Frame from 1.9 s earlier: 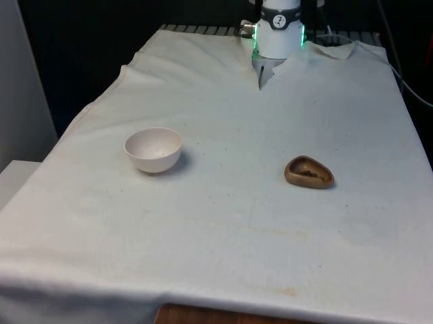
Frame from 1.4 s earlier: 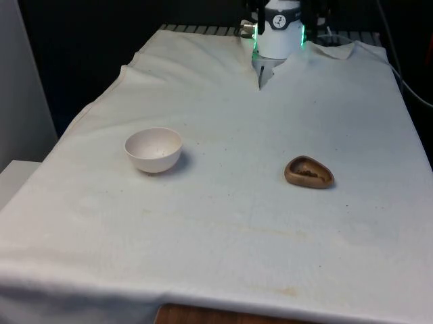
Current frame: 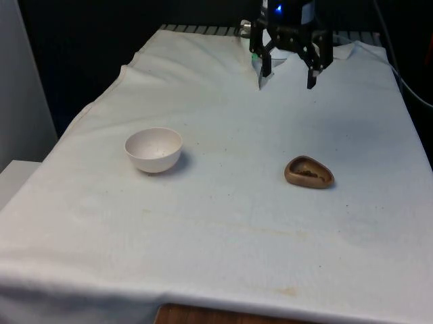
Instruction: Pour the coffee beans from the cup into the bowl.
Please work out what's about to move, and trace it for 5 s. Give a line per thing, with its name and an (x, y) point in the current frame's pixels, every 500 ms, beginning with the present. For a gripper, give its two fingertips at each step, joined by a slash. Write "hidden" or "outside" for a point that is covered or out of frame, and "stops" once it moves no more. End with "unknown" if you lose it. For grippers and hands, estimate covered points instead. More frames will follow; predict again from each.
black robot gripper: (267, 76)/(310, 88) (268, 87)/(308, 102) (270, 97)/(310, 115) (269, 109)/(308, 128) (265, 122)/(304, 141) (261, 135)/(299, 155) (259, 143)/(297, 164) (258, 147)/(297, 169) (258, 152)/(296, 174) stops

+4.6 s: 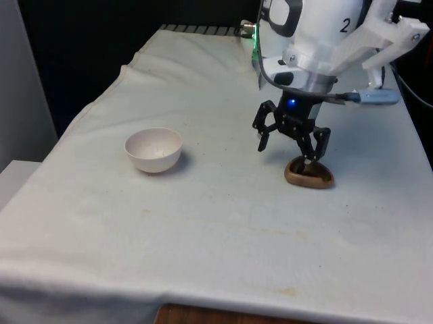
brown wooden cup: (309, 173) (309, 173) (309, 173) (309, 173) (306, 172) (298, 170) (294, 161) (290, 152) (278, 139) (263, 126) (248, 113)
dark coffee beans: (309, 174) (309, 174) (309, 174) (309, 174) (306, 173) (299, 171) (295, 162) (292, 152) hidden hidden hidden
black robot gripper: (261, 151)/(299, 173) (260, 153)/(299, 174) (261, 150)/(300, 170) (262, 152)/(299, 171) (267, 157)/(293, 170) (275, 164)/(281, 167) (270, 155)/(278, 158) (266, 146)/(274, 148) (253, 133)/(261, 136) (239, 119)/(247, 122) (224, 105)/(232, 108)

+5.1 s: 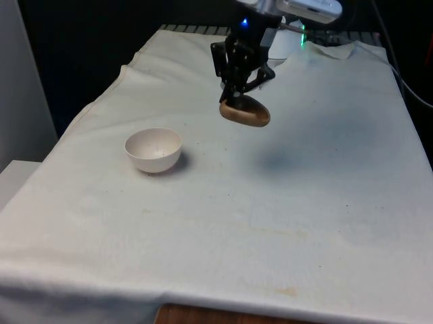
brown wooden cup: (245, 111) (220, 103) (194, 96) (178, 93) (167, 94) (156, 94) (145, 92) (133, 89) (127, 87) (127, 86) (129, 88)
black robot gripper: (221, 103)/(229, 105) (197, 94)/(204, 97) (172, 86)/(179, 89) (156, 83)/(163, 86) (145, 83)/(152, 86) (134, 83)/(141, 86) (123, 80)/(129, 83) (113, 76)/(118, 80) (107, 74)/(112, 78) stops

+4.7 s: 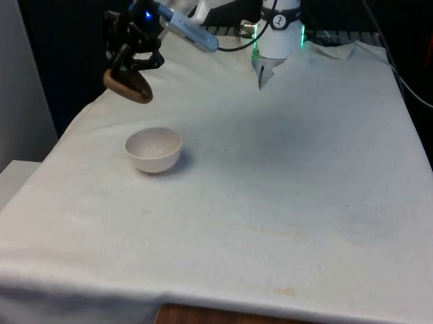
brown wooden cup: (128, 85) (130, 90) (131, 95) (126, 97) (124, 93) (125, 89) (127, 86) (130, 84) (133, 84) (132, 80) (133, 76)
dark coffee beans: hidden hidden hidden hidden hidden hidden hidden (151, 126) (152, 157) stops
black robot gripper: (108, 70)/(114, 74) (110, 74)/(116, 79) (112, 78)/(117, 83) (107, 80)/(112, 84) (106, 74)/(111, 79) (108, 69)/(113, 75) (113, 65)/(117, 71) (117, 61)/(121, 67) (122, 60)/(124, 67) (120, 55)/(122, 62) (122, 51)/(124, 57)

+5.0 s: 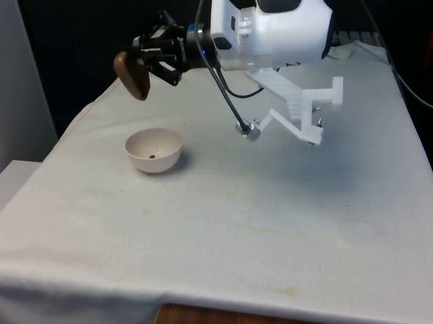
brown wooden cup: (133, 76) (135, 74) (135, 72) (135, 67) (134, 64) (133, 61) (133, 56) (134, 52) stops
black robot gripper: (122, 51)/(124, 57) (126, 48)/(127, 55) (127, 45)/(127, 53) (128, 40)/(128, 47) (129, 36)/(128, 43) (129, 33)/(127, 40) (130, 28)/(128, 36) (132, 25)/(130, 32) stops

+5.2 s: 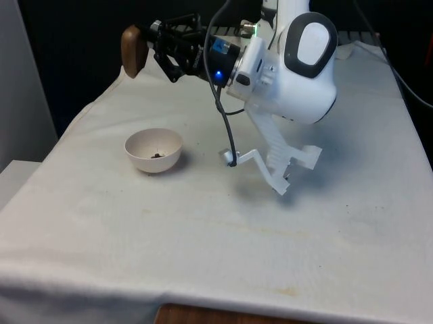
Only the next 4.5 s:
brown wooden cup: (135, 51) (133, 57) (133, 63) (131, 69) (131, 74) (130, 79) (130, 85) (133, 90) (138, 95) (142, 96)
black robot gripper: (135, 24)/(132, 31) (132, 30)/(130, 36) (130, 35)/(128, 42) (127, 40)/(126, 48) (125, 46)/(124, 53) (123, 51)/(123, 59) (121, 58)/(122, 65) (123, 63)/(124, 70) (126, 68)/(128, 75) (131, 69)/(132, 76)

